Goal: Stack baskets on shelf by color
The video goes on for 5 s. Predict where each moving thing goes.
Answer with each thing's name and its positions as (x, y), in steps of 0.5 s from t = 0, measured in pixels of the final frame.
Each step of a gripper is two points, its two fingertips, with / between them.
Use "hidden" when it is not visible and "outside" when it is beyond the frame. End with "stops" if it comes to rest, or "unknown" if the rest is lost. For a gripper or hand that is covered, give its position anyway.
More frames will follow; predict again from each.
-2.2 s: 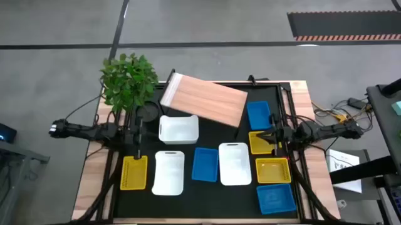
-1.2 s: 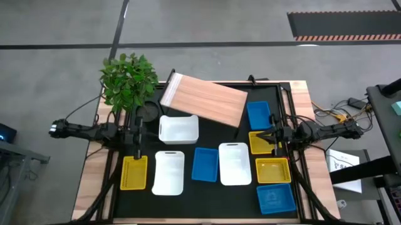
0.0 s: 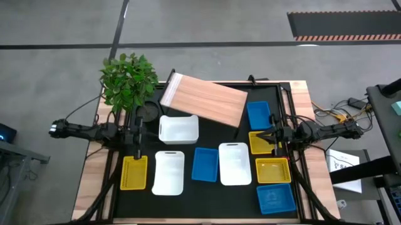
white plastic basket: (235, 164) (235, 164) (235, 164) (235, 164) (235, 164) (235, 164) (235, 164) (235, 164) (235, 164) (234, 164) (231, 171)
left gripper: (157, 136)/(157, 134) (157, 136)/(157, 134) (157, 136)/(157, 134) (148, 134)/(148, 132) (136, 131)/(136, 129) stops
right gripper: (256, 134)/(256, 136) (256, 134)/(256, 136) (256, 134)/(256, 136) (261, 130)/(261, 132) (263, 136)/(263, 138) (247, 158)/(247, 160) (245, 169)/(248, 172) (243, 179)/(249, 185) (238, 179)/(244, 188) (239, 183)/(241, 186) (238, 187)/(240, 190)

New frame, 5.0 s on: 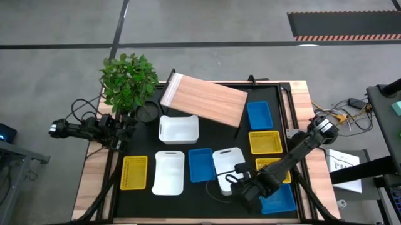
white plastic basket: (231, 171) (220, 167) (208, 146) (218, 103) (229, 95) (230, 101) stops
left gripper: (135, 131)/(135, 129) (135, 131)/(135, 129) (135, 131)/(135, 129) (135, 131)/(135, 129) (135, 131)/(135, 129) (135, 131)/(135, 129) (135, 131)/(135, 129) (136, 129)/(136, 127) (137, 127)/(137, 125) (149, 130)/(149, 128) (175, 152)/(176, 150)
right gripper: (238, 187)/(240, 190) (232, 185)/(233, 188) (221, 167)/(222, 170) (220, 124)/(220, 126) (224, 113)/(224, 115) (225, 116)/(225, 122) (225, 115)/(226, 124) (235, 128)/(237, 138) (247, 144)/(251, 155) (252, 156)/(257, 166) (255, 155)/(257, 164)

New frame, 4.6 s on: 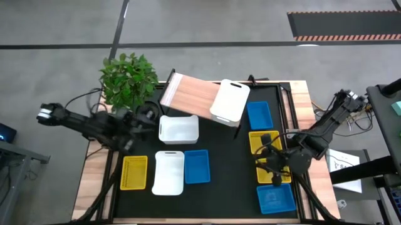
blue plastic basket: (197, 166) (197, 166) (197, 166) (197, 166) (197, 166) (197, 166) (197, 166) (197, 166) (199, 166) (200, 166) (195, 143)
left gripper: (155, 131)/(155, 129) (180, 157)/(181, 155) (200, 168)/(200, 166) (194, 173)/(196, 170) (189, 177)/(191, 173) (182, 178)/(190, 173) (180, 174)/(190, 171) (184, 172)/(187, 171) (185, 171)/(188, 170) (187, 170)/(189, 169) (184, 153)/(185, 152)

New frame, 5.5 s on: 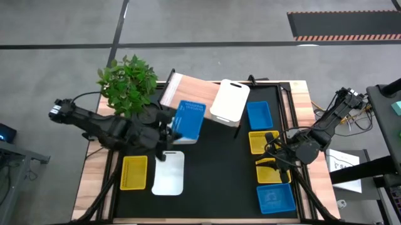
blue plastic basket: (189, 120) (193, 108) (195, 102) (195, 99) (195, 98) (195, 98) (195, 98) (195, 98) (196, 98) (198, 97) (200, 97)
left gripper: (180, 136)/(182, 134) (184, 123)/(186, 121) (186, 115)/(188, 113) (187, 112)/(188, 110) (192, 115)/(192, 108) (201, 119)/(200, 110) (203, 118)/(203, 113) (196, 117)/(196, 114) (191, 115)/(191, 113) (190, 112)/(190, 111) (189, 110)/(189, 108)

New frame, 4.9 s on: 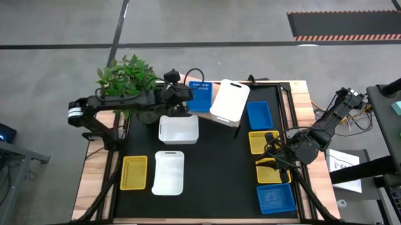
left gripper: (189, 111)/(189, 109) (189, 109)/(189, 107) (189, 107)/(190, 105) (189, 112)/(190, 110) (190, 125)/(190, 123) (190, 138)/(190, 136) (183, 146)/(185, 142) (178, 148)/(180, 142) (173, 150)/(176, 141) (170, 150)/(173, 141) (169, 147)/(171, 143)

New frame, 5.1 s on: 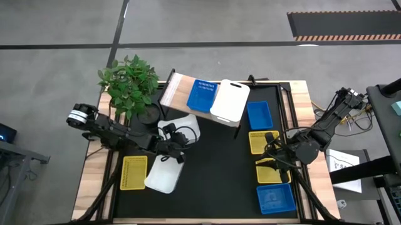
white plastic basket: (179, 131) (188, 135) (196, 139) (200, 141) (200, 141) (199, 141) (199, 141) (199, 141) (199, 141) (206, 144) (214, 147)
left gripper: (169, 147)/(170, 144) (185, 148)/(185, 145) (204, 148)/(203, 146) (206, 151)/(205, 145) (194, 145)/(193, 138) (183, 140)/(180, 131) (173, 136)/(170, 126) stops
right gripper: (255, 159)/(256, 166) (255, 159)/(256, 166) (255, 159)/(256, 166) (255, 159)/(256, 166) (235, 157)/(236, 165) (215, 154)/(217, 164) (197, 151)/(199, 163) (196, 149)/(197, 160) (199, 151)/(200, 157) (208, 155)/(209, 157) (217, 156)/(218, 159)

